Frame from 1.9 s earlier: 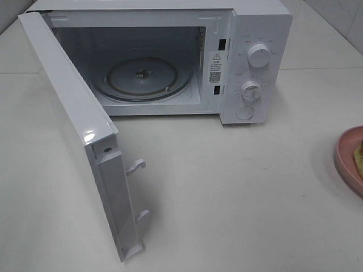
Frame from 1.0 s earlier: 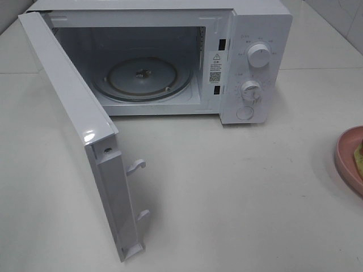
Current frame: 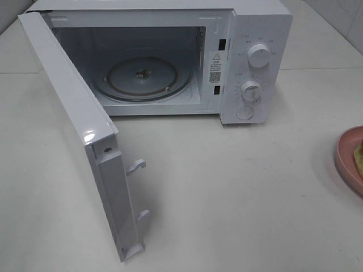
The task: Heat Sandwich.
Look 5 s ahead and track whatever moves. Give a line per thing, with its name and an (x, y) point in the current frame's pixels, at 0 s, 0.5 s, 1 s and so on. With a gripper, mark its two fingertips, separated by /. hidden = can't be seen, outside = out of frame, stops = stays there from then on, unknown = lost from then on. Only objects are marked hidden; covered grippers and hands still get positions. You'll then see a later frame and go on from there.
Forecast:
white microwave door: (78, 128) (78, 128) (78, 128) (78, 128) (78, 128) (78, 128) (78, 128) (78, 128) (100, 118) (116, 98) (132, 78)
black robot gripper: outside outside outside outside outside outside outside outside (59, 90)/(69, 115) (106, 82)/(118, 108) (153, 74)/(167, 101)

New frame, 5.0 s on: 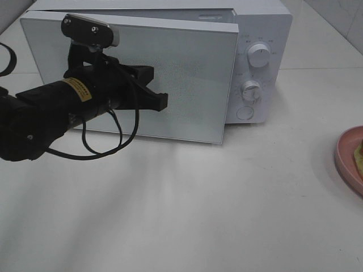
white microwave door: (132, 78) (132, 76) (132, 73) (132, 71) stops
black robot gripper: (153, 74)/(167, 101) (178, 62)/(194, 88) (203, 49)/(220, 75) (220, 47)/(238, 72) (223, 46)/(240, 71) (219, 48)/(236, 70) (211, 55)/(229, 74) (195, 80)/(213, 98) (190, 113)/(193, 137) (164, 129)/(160, 164) (91, 140)/(38, 144)

